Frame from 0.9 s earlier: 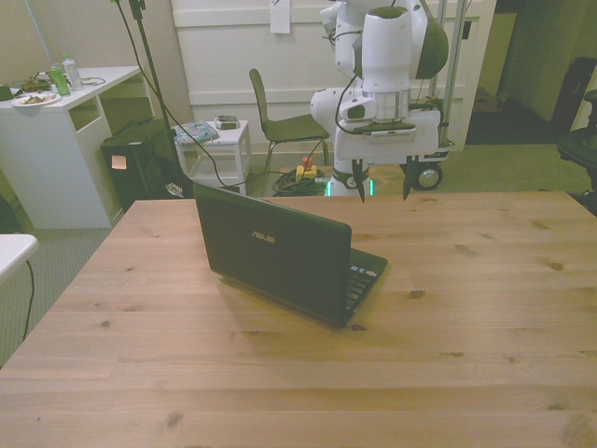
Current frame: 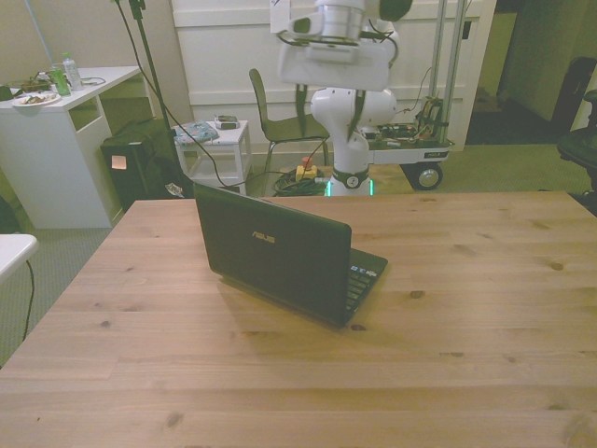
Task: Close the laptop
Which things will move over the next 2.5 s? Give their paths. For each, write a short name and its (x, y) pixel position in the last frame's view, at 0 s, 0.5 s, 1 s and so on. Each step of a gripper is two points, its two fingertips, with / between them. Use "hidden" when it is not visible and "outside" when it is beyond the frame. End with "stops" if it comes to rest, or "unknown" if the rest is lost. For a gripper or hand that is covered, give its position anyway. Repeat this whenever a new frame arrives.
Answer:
gripper: (312, 134)/(352, 138) (214, 107)/(257, 113) (148, 141)/(193, 149) (182, 207)/(239, 213) (236, 209)/(283, 211) (265, 206)/(297, 207)

